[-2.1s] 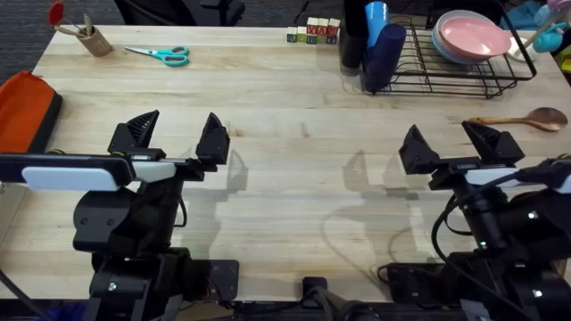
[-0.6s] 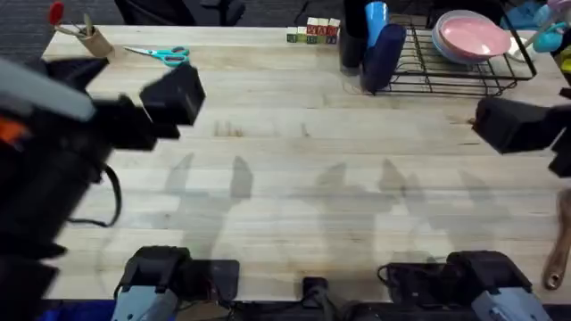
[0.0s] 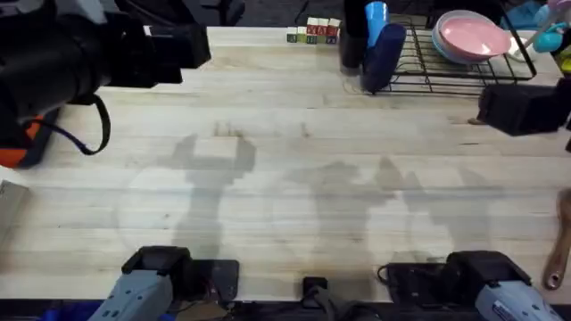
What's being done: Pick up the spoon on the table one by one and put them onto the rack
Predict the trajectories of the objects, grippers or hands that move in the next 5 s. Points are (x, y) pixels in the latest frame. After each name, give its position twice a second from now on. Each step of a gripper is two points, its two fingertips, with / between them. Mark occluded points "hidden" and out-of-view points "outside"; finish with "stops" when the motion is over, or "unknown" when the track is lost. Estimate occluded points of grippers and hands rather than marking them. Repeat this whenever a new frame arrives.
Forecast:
right gripper: (484, 88)/(564, 81) (515, 109)/(567, 99) (547, 130)/(569, 116) outside outside outside outside outside outside outside (545, 189)/(569, 176)

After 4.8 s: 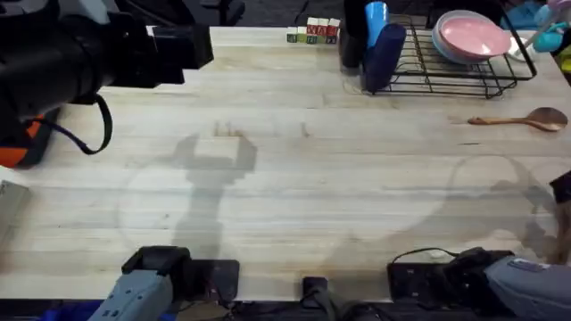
wooden spoon with hanging hole: (561, 235) (561, 235) (561, 235) (561, 235) (558, 236) (553, 235) (553, 224) (554, 210) (535, 147) (515, 68) (468, 18)
right gripper: (551, 184)/(569, 174) (537, 197)/(566, 180) (537, 201)/(569, 193) (541, 206)/(569, 215) (550, 213)/(569, 227) (556, 220)/(569, 232) (556, 209)/(568, 220) (560, 184)/(569, 196) (529, 138)/(540, 145) (505, 71)/(517, 75) (466, 9)/(478, 12)

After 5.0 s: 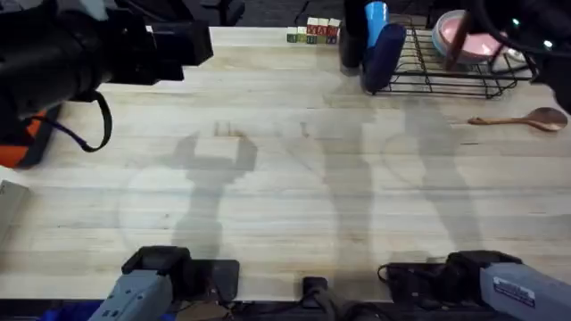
wooden spoon with hanging hole: (468, 18) hidden hidden (366, 11) (362, 12) (358, 15) (354, 16) (351, 17) stops
right gripper: (466, 9)/(478, 12) outside outside outside outside outside (354, 4)/(384, 3) outside outside outside outside

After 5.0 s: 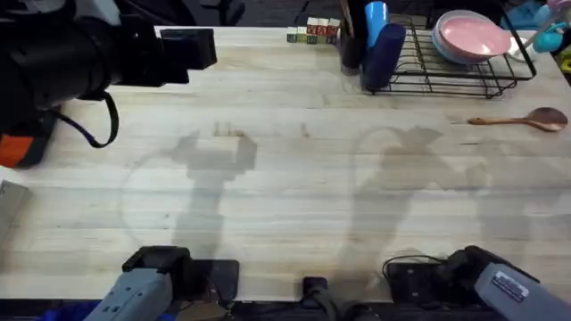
wooden spoon: (525, 119) (525, 119) (525, 119) (525, 119) (525, 119) (525, 119) (525, 119) (524, 121) (528, 124) (531, 126) (550, 128)
left gripper: (131, 30)/(211, 31) (131, 30)/(211, 31) (131, 30)/(211, 31) (131, 30)/(211, 31) (131, 30)/(211, 31) (131, 30)/(211, 31) (131, 29)/(211, 30) (131, 26)/(210, 27) (130, 24)/(210, 25) (130, 22)/(209, 23) (129, 16)/(207, 17)
right gripper: outside outside outside (525, 107)/(544, 150) (517, 106)/(534, 147) (510, 105)/(524, 144) (502, 110)/(526, 144) (504, 116)/(526, 141) (513, 122)/(525, 136) (515, 124)/(525, 135) (540, 119)/(552, 130)

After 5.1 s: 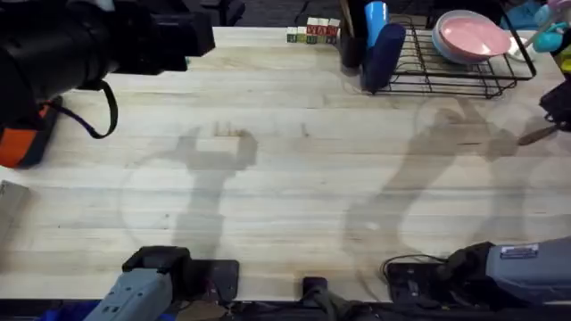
wooden spoon: (554, 128) (543, 70) (516, 7) hidden hidden (359, 12) (360, 11) (361, 11) (357, 11) hidden (356, 12)
right gripper: (546, 118)/(558, 129) outside outside outside outside (354, 3)/(365, 4) outside outside (352, 3)/(364, 4) (348, 4)/(360, 4) (350, 5)/(366, 5)

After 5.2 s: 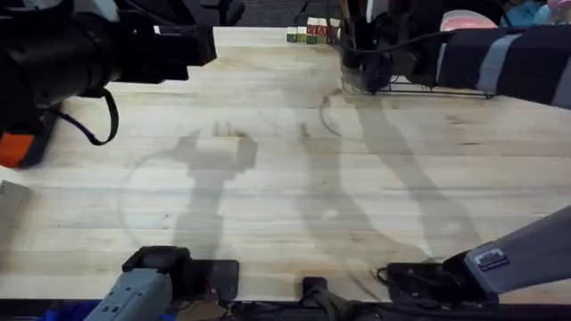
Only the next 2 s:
wooden spoon: (356, 12) (351, 15) (345, 14) stops
right gripper: (351, 5)/(368, 5) (349, 5)/(385, 5) (352, 5)/(399, 4) (374, 6)/(424, 4) (390, 7)/(442, 4)

